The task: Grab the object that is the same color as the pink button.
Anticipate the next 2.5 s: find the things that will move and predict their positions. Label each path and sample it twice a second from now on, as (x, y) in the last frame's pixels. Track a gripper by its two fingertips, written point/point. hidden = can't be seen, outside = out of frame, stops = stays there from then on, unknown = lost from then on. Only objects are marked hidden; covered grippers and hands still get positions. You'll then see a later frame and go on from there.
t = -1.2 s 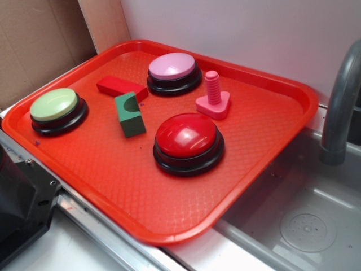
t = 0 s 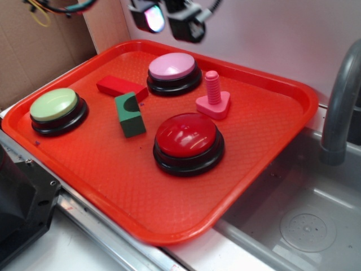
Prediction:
pink toy bolt: (213, 98) (213, 98) (213, 98) (213, 98) (178, 66) (143, 34)
robot's right gripper: (163, 35)/(195, 42) (198, 60)/(228, 73) (203, 83)/(231, 98) (211, 97)/(228, 107) (196, 78)/(212, 85) (122, 33)/(141, 36)

